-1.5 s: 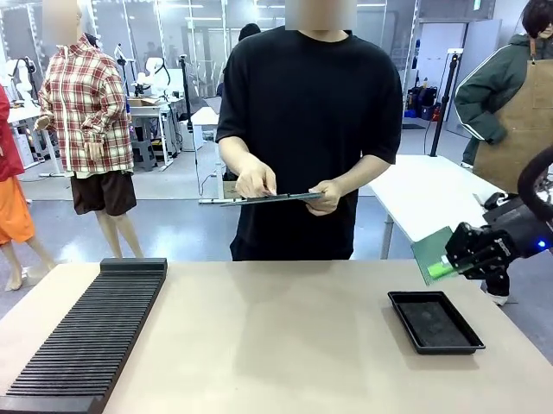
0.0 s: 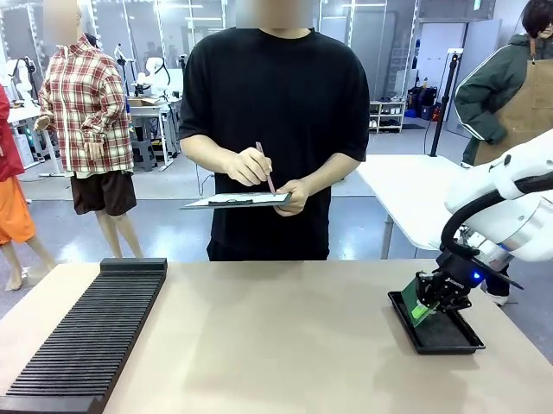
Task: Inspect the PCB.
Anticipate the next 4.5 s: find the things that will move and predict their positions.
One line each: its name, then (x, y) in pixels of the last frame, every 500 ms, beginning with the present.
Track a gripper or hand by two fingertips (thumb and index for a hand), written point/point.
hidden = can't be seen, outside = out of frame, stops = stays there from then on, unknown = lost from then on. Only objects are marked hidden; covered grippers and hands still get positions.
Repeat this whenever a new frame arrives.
green circuit board: (421, 300) (422, 307) (424, 313) (425, 320) stops
clipboard with white paper: (239, 201) (254, 202) (269, 203) (283, 204) (309, 205) (303, 210) (303, 215) (296, 219) (277, 204) (266, 195)
pink pen: (266, 168) (273, 169) (279, 170) (286, 172) (302, 173) (290, 176) (260, 175) (255, 179) (264, 184) (255, 181)
hand on the left: (270, 166)/(269, 173) (277, 167)/(275, 175) (284, 168)/(281, 176) (290, 168)/(288, 177) (308, 170)/(305, 179) (296, 173)/(294, 181) (263, 172)/(264, 179) (258, 175)/(259, 182) (272, 179)/(275, 191) (268, 187)/(256, 191)
hand on the right: (277, 191)/(273, 204) (288, 193)/(283, 206) (298, 194)/(293, 208) (308, 195)/(303, 210) (331, 195)/(324, 210) (325, 197)/(321, 211) (317, 197)/(312, 210) (311, 201)/(307, 213) (307, 192)/(301, 205) (303, 187)/(293, 197)
robot's right gripper: (417, 317)/(416, 316) (425, 324)/(408, 315) (437, 318)/(411, 307) (457, 319)/(419, 304) (460, 318)/(421, 303) (460, 318)/(421, 303) (460, 318)/(421, 303) (462, 316)/(423, 300) (500, 289)/(469, 253) outside

